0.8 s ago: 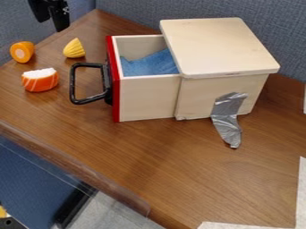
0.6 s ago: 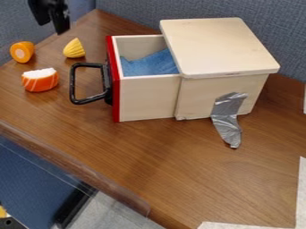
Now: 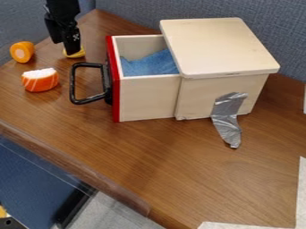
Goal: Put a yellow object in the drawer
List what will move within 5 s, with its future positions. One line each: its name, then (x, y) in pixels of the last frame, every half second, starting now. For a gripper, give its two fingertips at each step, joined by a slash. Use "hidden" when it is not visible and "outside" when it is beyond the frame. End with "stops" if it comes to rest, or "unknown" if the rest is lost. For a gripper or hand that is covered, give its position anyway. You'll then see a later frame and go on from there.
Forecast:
yellow toy corn piece: (74, 49) (74, 49) (74, 49) (74, 49) (74, 50) (73, 51) (77, 45) (89, 28) (101, 21) (114, 28) (138, 47)
black robot gripper: (73, 52)/(57, 42) (72, 50)/(57, 40) (73, 51)/(60, 40) (75, 52)/(63, 41) (76, 53)/(65, 42) (77, 54)/(67, 45) (82, 47)/(73, 39) (93, 29)/(84, 22) (105, 21)/(96, 14) (117, 28)/(108, 21) (142, 47)/(133, 39)

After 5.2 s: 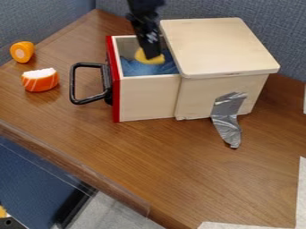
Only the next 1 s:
yellow toy corn piece: (149, 56) (160, 63) (154, 56)
black robot gripper: (153, 56)/(145, 48) (164, 65)/(155, 55) (158, 58)/(149, 49)

